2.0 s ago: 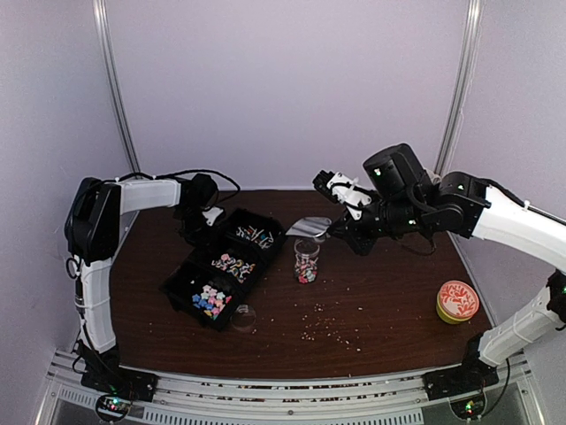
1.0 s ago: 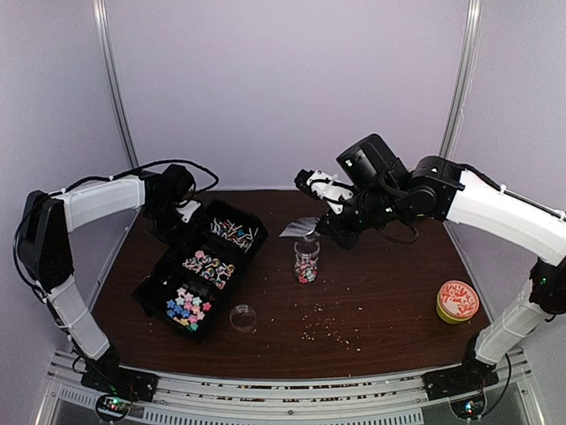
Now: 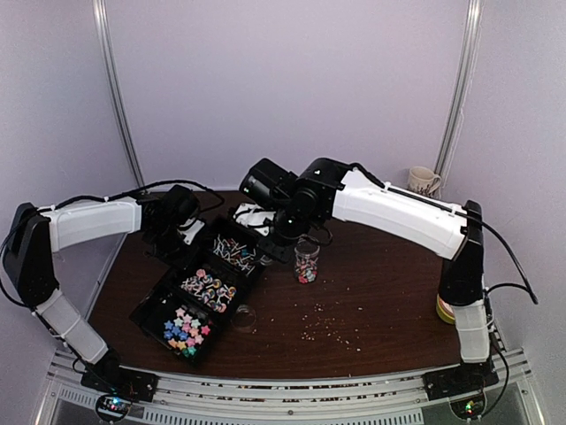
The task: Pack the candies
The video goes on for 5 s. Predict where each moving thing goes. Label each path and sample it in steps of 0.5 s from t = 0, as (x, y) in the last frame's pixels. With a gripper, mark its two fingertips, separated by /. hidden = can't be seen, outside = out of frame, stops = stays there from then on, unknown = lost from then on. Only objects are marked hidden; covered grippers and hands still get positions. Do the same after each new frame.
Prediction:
metal scoop: (264, 253) (253, 258) (244, 259) (238, 258) (239, 254) (242, 252) (248, 244) (253, 237) (268, 236) (293, 237) (319, 238)
robot's right gripper: (272, 248)/(273, 247) (275, 254)/(275, 252) (263, 259)/(264, 257) (246, 254)/(247, 253) (248, 256)/(250, 254) (256, 257)/(257, 255) (261, 250)/(262, 249) (273, 247)/(274, 246) (285, 242)/(286, 241) (321, 232)/(323, 230) (340, 242)/(341, 240)

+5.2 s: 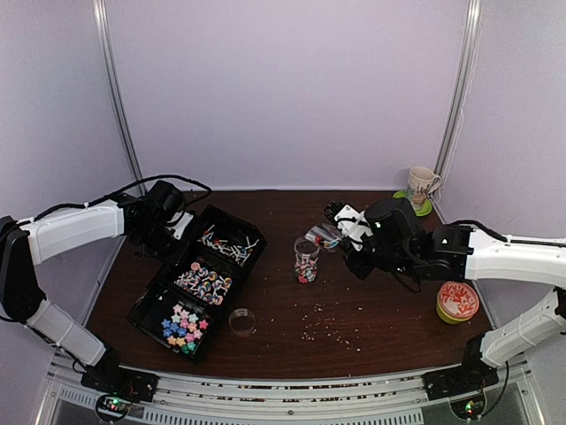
black three-compartment candy tray: (197, 282) (197, 282) (196, 282) (196, 282) (197, 282) (202, 282) (216, 278) (224, 283) (209, 295) (207, 299) (204, 303)
metal scoop: (328, 238) (323, 246) (325, 249) (326, 241) (322, 247) (280, 226) (281, 211) (282, 212) (274, 255) (263, 261) (252, 265)
robot's left gripper: (181, 260)/(183, 261) (180, 260)/(183, 261) (180, 259)/(182, 261) (179, 259)/(182, 261) (181, 260)/(183, 261) (185, 261)/(187, 262) (204, 262)/(206, 262) (212, 269)/(214, 269) (201, 274)/(203, 275) (202, 276)/(204, 277) (199, 280)/(201, 281)
robot's right gripper: (341, 244)/(343, 242) (339, 247)/(340, 245) (341, 248)/(342, 246) (340, 238)/(342, 236) (336, 245)/(337, 243) (296, 227)/(297, 225) (298, 209)/(299, 207) (298, 211)/(300, 209) (291, 252)/(292, 250) (283, 260)/(284, 257) (264, 266)/(265, 264)

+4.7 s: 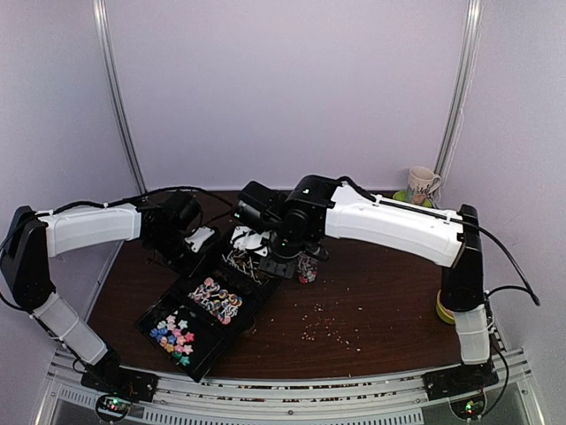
metal scoop: (258, 263) (247, 266) (239, 265) (243, 260) (251, 255) (261, 245) (282, 237) (311, 230) (322, 234) (327, 241) (329, 243)
robot's right gripper: (275, 263)/(276, 261) (260, 269)/(260, 267) (252, 266)/(253, 264) (250, 267)/(251, 266) (265, 263)/(267, 261) (275, 253)/(276, 252) (287, 245)/(288, 243) (324, 230)/(326, 228) (339, 238)/(340, 237) (341, 246)/(342, 245) (342, 245)/(343, 244)

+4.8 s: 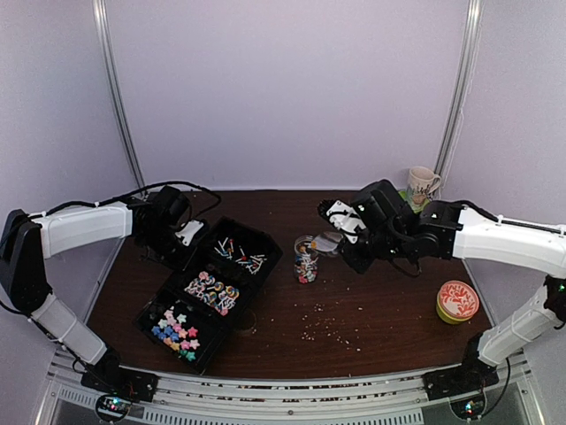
metal scoop: (330, 244) (330, 240) (330, 236) (327, 227) (315, 220) (303, 214) (289, 225) (275, 246) (259, 259) (243, 259) (237, 261)
robot's left gripper: (194, 271)/(197, 272) (194, 271)/(197, 272) (194, 271)/(196, 271) (196, 271)/(198, 271) (213, 263)/(215, 263) (215, 267)/(217, 267) (203, 273)/(205, 273) (202, 274)/(205, 275) (200, 276)/(202, 276) (196, 279)/(199, 280) (195, 280)/(197, 281)
robot's right gripper: (341, 246)/(342, 244) (341, 244)/(342, 242) (338, 240)/(339, 238) (344, 226)/(345, 224) (344, 215)/(345, 214) (334, 211)/(335, 209) (301, 239)/(302, 237) (287, 251)/(288, 249) (267, 254)/(268, 252) (253, 261)/(254, 259) (246, 265)/(247, 264)

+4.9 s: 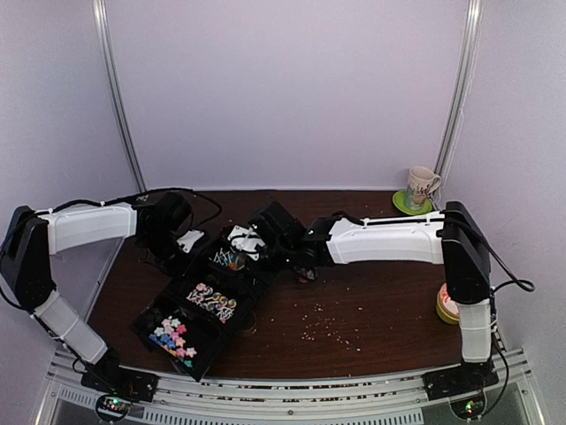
black three-compartment candy tray: (204, 301) (206, 298) (210, 293) (210, 293) (210, 291) (210, 288) (210, 288) (209, 288) (209, 287) (200, 279) (192, 271)
metal scoop: (236, 261) (241, 257) (245, 253) (253, 237) (279, 227) (306, 214) (324, 229) (330, 243) (332, 243) (336, 240) (339, 236)
robot's left gripper: (195, 281)/(197, 282) (196, 276)/(198, 277) (199, 271)/(202, 272) (199, 271)/(202, 272) (199, 271)/(201, 271) (196, 268)/(198, 269) (195, 267)/(198, 268) (195, 267)/(198, 268) (195, 267)/(197, 268) (192, 266)/(195, 266) (175, 256)/(178, 257)
robot's right gripper: (248, 266)/(248, 264) (251, 266)/(252, 264) (258, 261)/(260, 259) (268, 246)/(269, 245) (283, 239)/(284, 237) (319, 222)/(321, 220) (339, 233)/(341, 232) (343, 245)/(344, 243) (345, 244)/(346, 242) (344, 238)/(346, 236) (353, 242)/(355, 240)

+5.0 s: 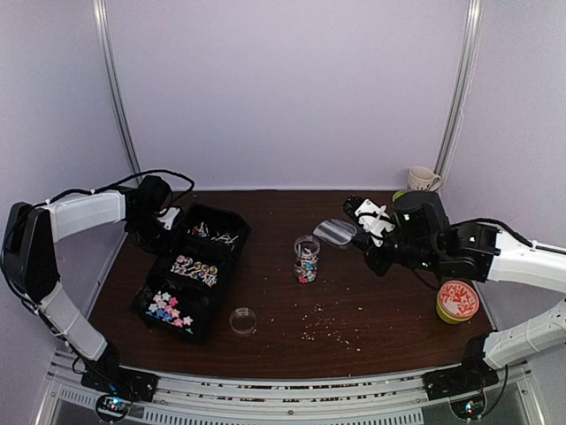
black three-compartment candy tray: (192, 271) (193, 254) (191, 247) stops
metal scoop: (340, 236) (340, 221) (350, 211) (357, 215) (363, 220) (365, 225) (362, 229) (361, 233) stops
robot's left gripper: (174, 255)/(177, 256) (175, 241)/(177, 241) (176, 235)/(178, 235) (172, 240)/(176, 240) (161, 240)/(176, 239) (156, 213)/(180, 210) (179, 211)/(207, 213) (187, 231)/(215, 236) (192, 238)/(220, 245) (198, 243)/(226, 253) (229, 275)/(250, 298)
robot's right gripper: (353, 241)/(355, 239) (354, 232)/(356, 231) (364, 223)/(366, 222) (380, 217)/(382, 216) (373, 219)/(374, 219) (368, 227)/(369, 227) (365, 229)/(367, 229) (365, 236)/(368, 236) (365, 242)/(369, 241) (364, 236)/(374, 235) (368, 215)/(390, 213)

